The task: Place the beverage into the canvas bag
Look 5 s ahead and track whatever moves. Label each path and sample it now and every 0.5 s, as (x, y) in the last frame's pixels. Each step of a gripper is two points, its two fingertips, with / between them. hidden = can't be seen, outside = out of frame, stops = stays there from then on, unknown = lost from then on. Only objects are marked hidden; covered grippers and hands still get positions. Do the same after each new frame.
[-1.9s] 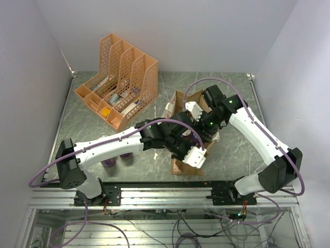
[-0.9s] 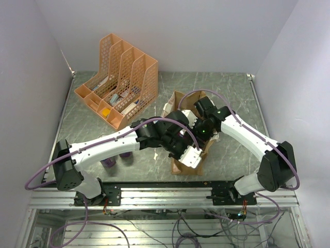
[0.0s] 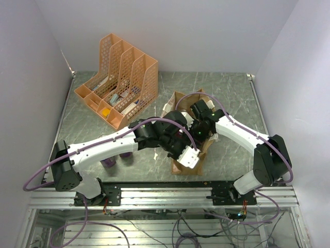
purple soda can: (124, 148) (124, 148) (124, 148) (124, 148) (124, 148) (124, 148) (124, 148) (124, 148) (126, 145) (134, 116) (159, 98)
left gripper: (173, 157)/(175, 155) (172, 155)/(174, 153) (171, 153)/(173, 150) (165, 146)/(169, 138) (140, 134)/(150, 123) (125, 140)/(138, 128) (119, 149)/(134, 136) (120, 149)/(132, 140) (122, 148)/(134, 139) (128, 122)/(138, 110) (152, 106)/(159, 92)
right gripper: (188, 136)/(199, 144) (187, 132)/(200, 141) (187, 122)/(199, 130) (185, 109)/(197, 121) (180, 93)/(191, 108) (178, 88)/(188, 103) (177, 87)/(187, 102) (177, 86)/(188, 101) (177, 86)/(188, 100) (186, 83)/(195, 97) (200, 84)/(208, 98)

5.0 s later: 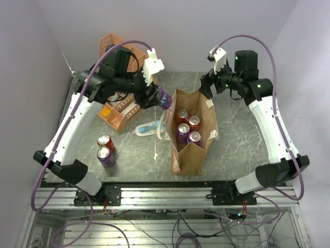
purple soda can: (162, 98) (179, 122) (189, 141) (189, 149) hidden (183, 139) (180, 132) (179, 128) stops
left gripper: (155, 106)/(162, 92) (173, 127)/(184, 116) (182, 145)/(194, 137) (183, 155)/(195, 147) (184, 157)/(195, 149) (179, 148)/(191, 140) (174, 135)/(186, 127) (173, 130)/(185, 122) stops
right gripper: (201, 84)/(209, 99) (213, 98)/(223, 110) (219, 105)/(229, 116) (216, 112)/(228, 122) (217, 126)/(229, 135) (221, 128)/(221, 141) (207, 132)/(207, 147) (197, 141)/(198, 154) (191, 148)/(192, 158) (193, 147)/(193, 155) (196, 150)/(196, 153)

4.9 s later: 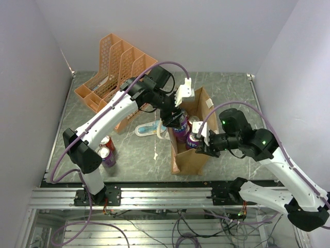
purple soda can: (179, 126) (180, 129) (180, 132) (181, 130) (181, 133) (181, 136) (183, 139) (184, 143) (184, 143) hidden hidden
left gripper: (173, 128)/(184, 119) (173, 131)/(184, 123) (173, 134)/(185, 126) (174, 133)/(185, 124) (174, 136)/(186, 127) (174, 138)/(187, 130) (176, 142)/(188, 134) (177, 145)/(189, 138) stops
right gripper: (195, 149)/(196, 152) (197, 153)/(198, 157) (198, 158)/(199, 161) (201, 165)/(202, 168) (197, 162)/(198, 166) (196, 158)/(197, 162) (196, 154)/(197, 158) stops

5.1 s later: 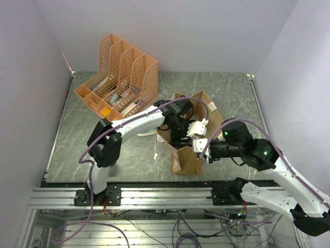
purple soda can: hidden hidden (185, 144) (184, 142) (187, 143) (186, 148) (188, 151) hidden hidden hidden (194, 143)
left gripper: (178, 147)/(191, 139) (178, 147)/(191, 139) (178, 147)/(190, 139) (177, 146)/(189, 137) (180, 148)/(190, 138) (179, 153)/(188, 143) (180, 156)/(189, 146) (182, 158)/(191, 148) (184, 158)/(193, 148) (187, 156)/(195, 146) (189, 148)/(194, 136)
right gripper: (197, 153)/(198, 157) (197, 153)/(198, 157) (197, 153)/(198, 156) (197, 152)/(198, 156) (205, 152)/(207, 160) (212, 143)/(219, 153) (217, 137)/(227, 149) (220, 134)/(232, 148) (222, 134)/(233, 149) (221, 133)/(233, 148) (220, 131)/(231, 146)

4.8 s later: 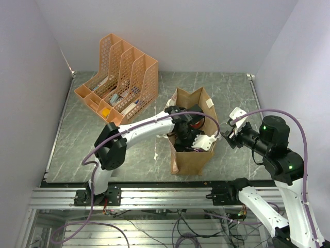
purple soda can: (195, 148) (193, 133) (193, 113) (194, 102) (193, 99) (193, 100) (193, 100) (193, 102) (195, 105) (197, 110) (198, 117)
left gripper: (190, 153)/(195, 142) (188, 139)/(192, 127) (189, 120)/(191, 107) (188, 112)/(190, 97) (188, 110)/(189, 94) (188, 110)/(188, 94) (188, 111)/(188, 95) (183, 114)/(187, 95) (172, 118)/(177, 102) (169, 139)/(173, 129) (179, 156)/(183, 150)
right gripper: (221, 133)/(233, 148) (218, 128)/(230, 143) (207, 118)/(221, 131) (201, 100)/(200, 113) (198, 93)/(191, 105) (198, 93)/(190, 106) (197, 94)/(190, 107) (198, 95)/(192, 107) (200, 97)/(196, 110) (202, 103)/(199, 116) (202, 110)/(201, 123)

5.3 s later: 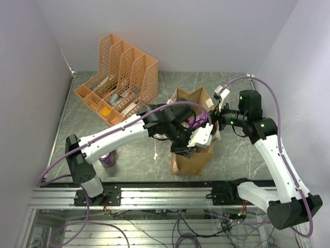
purple soda can: (198, 120) (199, 128) (196, 134) (191, 138) (186, 139) (183, 139) hidden hidden hidden hidden hidden
left gripper: (186, 157)/(190, 153) (178, 161)/(181, 159) (174, 163)/(177, 161) (172, 163)/(174, 161) (170, 161)/(172, 159) (168, 159)/(170, 157) (167, 158)/(170, 156) (167, 157)/(170, 155) (167, 157)/(170, 155) stops
right gripper: (203, 114)/(203, 126) (203, 121)/(205, 133) (199, 127)/(202, 138) (190, 130)/(198, 138) (185, 132)/(193, 140) (181, 134)/(189, 143) (179, 139)/(187, 148) (177, 142)/(185, 151) stops

